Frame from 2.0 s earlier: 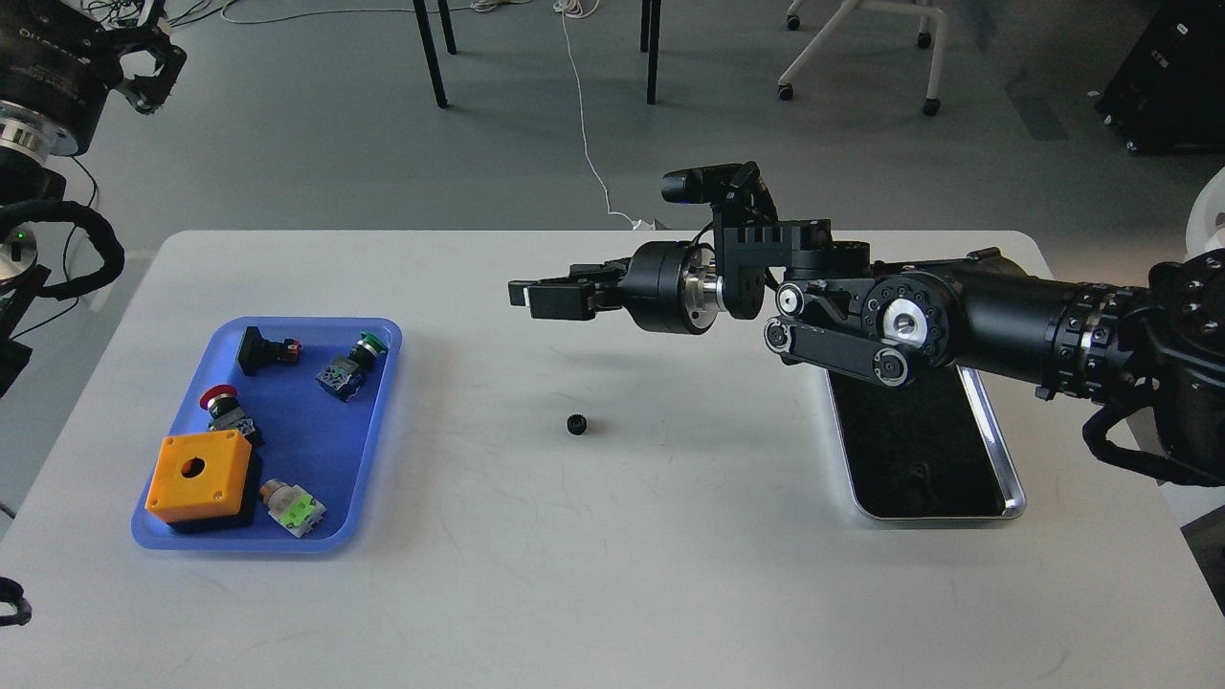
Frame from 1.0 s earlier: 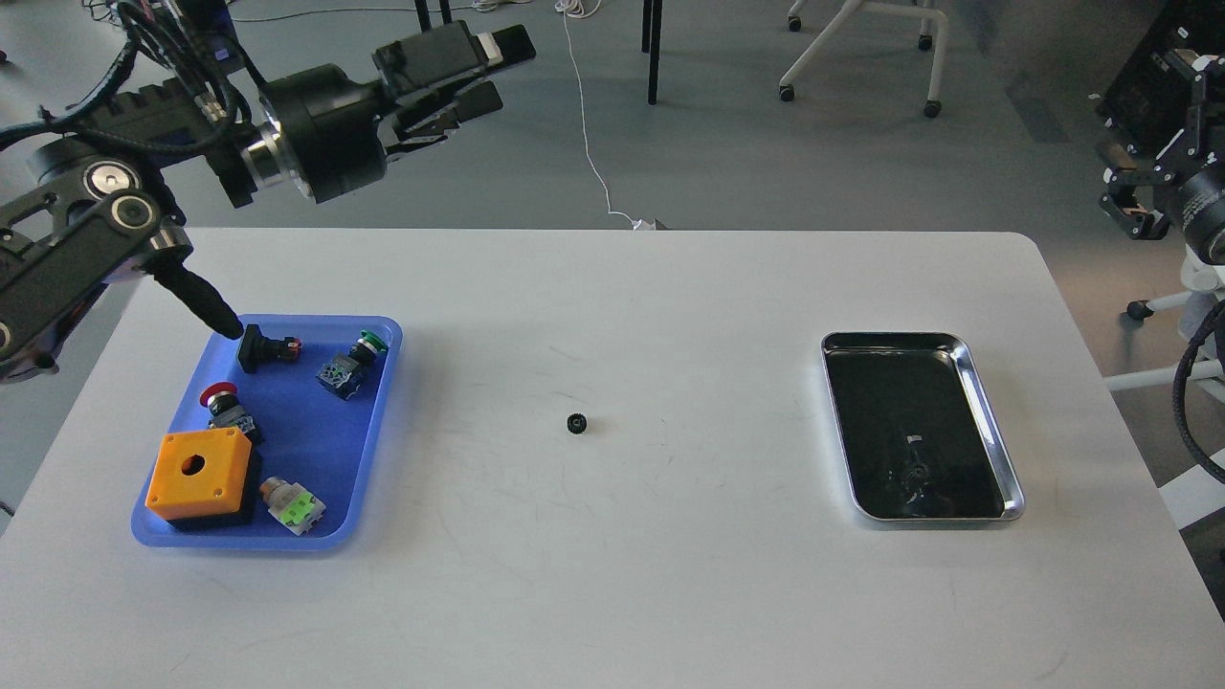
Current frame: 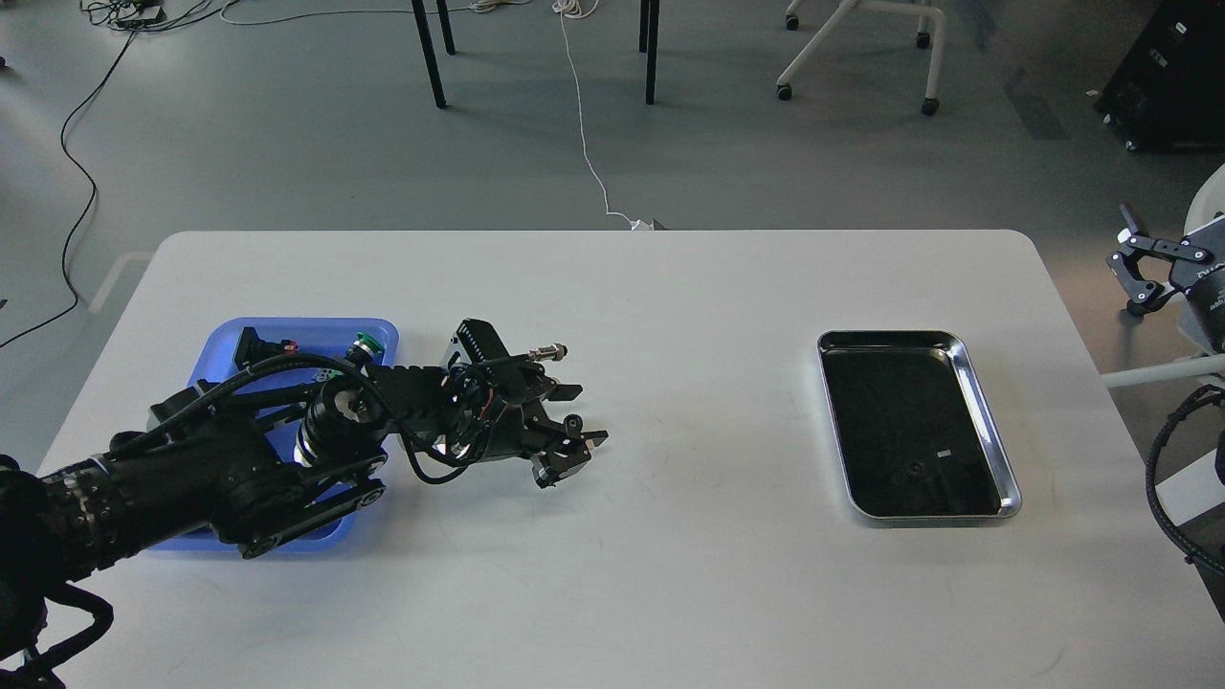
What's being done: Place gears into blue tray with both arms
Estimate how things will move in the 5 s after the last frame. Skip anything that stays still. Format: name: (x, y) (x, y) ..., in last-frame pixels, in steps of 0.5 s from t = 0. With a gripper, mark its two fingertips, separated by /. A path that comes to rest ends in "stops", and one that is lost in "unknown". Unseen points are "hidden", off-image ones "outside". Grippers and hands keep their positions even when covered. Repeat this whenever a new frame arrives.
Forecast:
small black gear: (574, 423) (574, 423) (572, 423) (405, 400) (307, 403) (310, 424) stops
robot's left gripper: (602, 439)/(578, 398) (592, 433)/(581, 416) (578, 431)/(573, 424) (397, 324)/(390, 317) (313, 401)/(302, 393) (338, 430)/(293, 397) (321, 152)/(274, 173) outside/(304, 74) outside/(290, 21) outside/(269, 18) outside/(266, 29)
robot's right gripper: outside/(1130, 200) outside/(1137, 179) outside/(1146, 172) outside/(1161, 167) outside/(1154, 157) outside/(1163, 163) (1222, 94)/(1127, 173) (1004, 84)/(1000, 155) (841, 269)/(901, 257) (903, 425)/(945, 394) (902, 465)/(934, 440)

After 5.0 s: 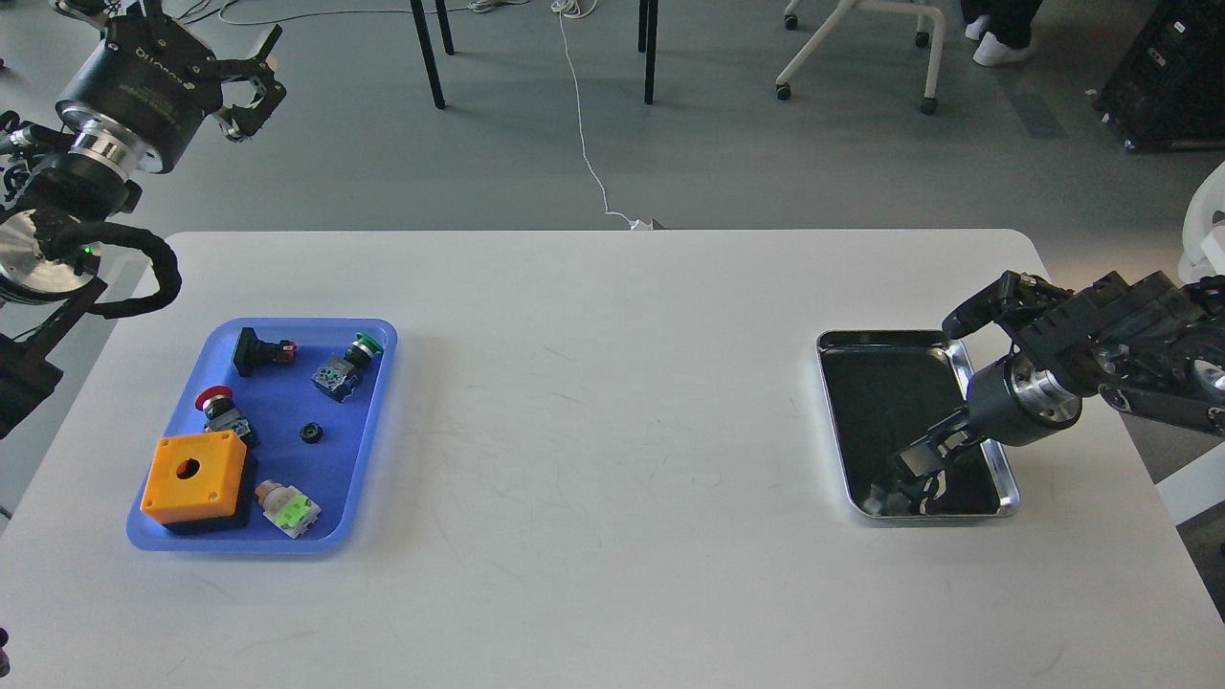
small black gear: (892, 477) (892, 477) (891, 475) (846, 434) (723, 364) (630, 383) (596, 411) (594, 428) stops
robot's left gripper: outside/(266, 30) outside/(266, 37) outside/(254, 35) outside/(245, 26) outside/(237, 21) outside/(233, 25) outside/(233, 25) outside/(219, 28) outside/(206, 23) outside (542, 28)/(515, 84)
robot's right gripper: (902, 465)/(933, 441) (893, 476)/(916, 457) (902, 476)/(916, 464) (884, 437)/(894, 429) (697, 374)/(706, 366) (558, 418)/(567, 407) (589, 419)/(599, 408) (582, 441)/(607, 413) (513, 327)/(565, 296) (766, 62)/(797, 104) (1067, 37)/(1022, 117)

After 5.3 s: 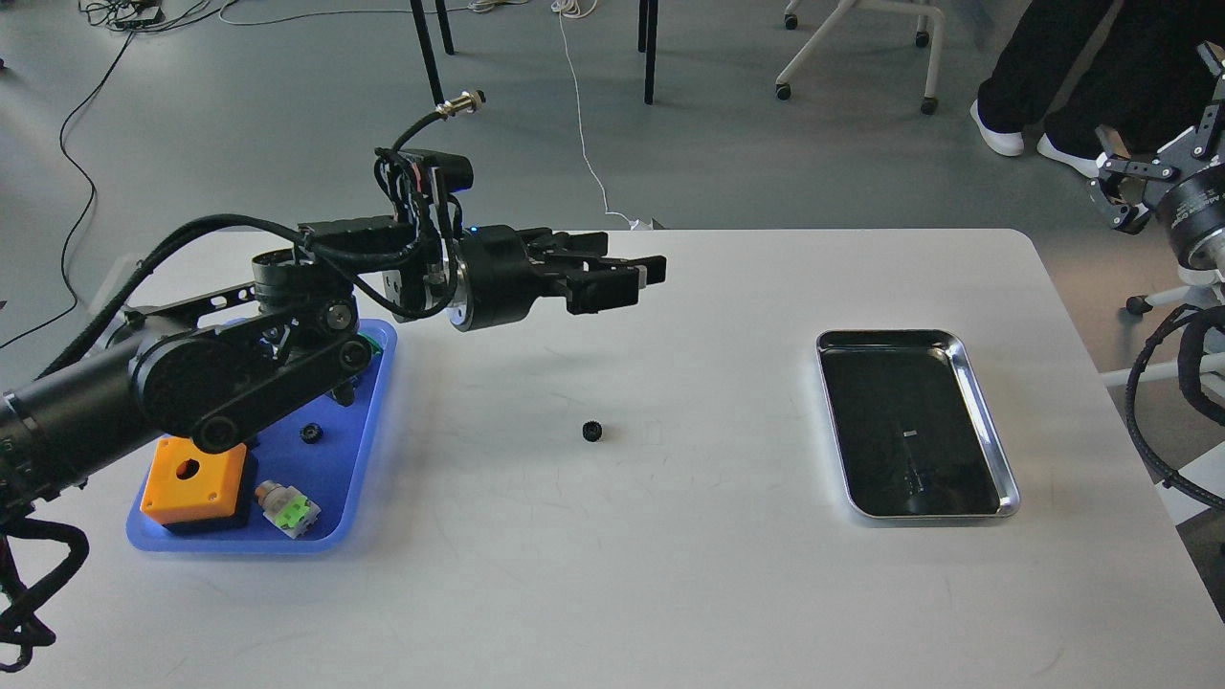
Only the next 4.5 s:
small black gear: (593, 431) (593, 431) (593, 431) (577, 418) (463, 338) (299, 391) (285, 403) stops
robot's left gripper: (661, 263)/(609, 245) (660, 457)/(635, 414) (623, 445)/(603, 418) (585, 422)/(580, 416) (489, 340)/(484, 334) (287, 391)/(280, 388) (303, 414)/(264, 399) (256, 222)/(198, 231) outside outside/(243, 64)
robot's right gripper: (1201, 54)/(1106, 128) (1173, 199)/(1087, 259) (1182, 195)/(1094, 255) (1195, 186)/(1105, 247) (1218, 171)/(1123, 232) (1217, 168)/(1123, 229) (1223, 164)/(1129, 226) outside/(1139, 219) outside/(1190, 164) outside/(1178, 183)

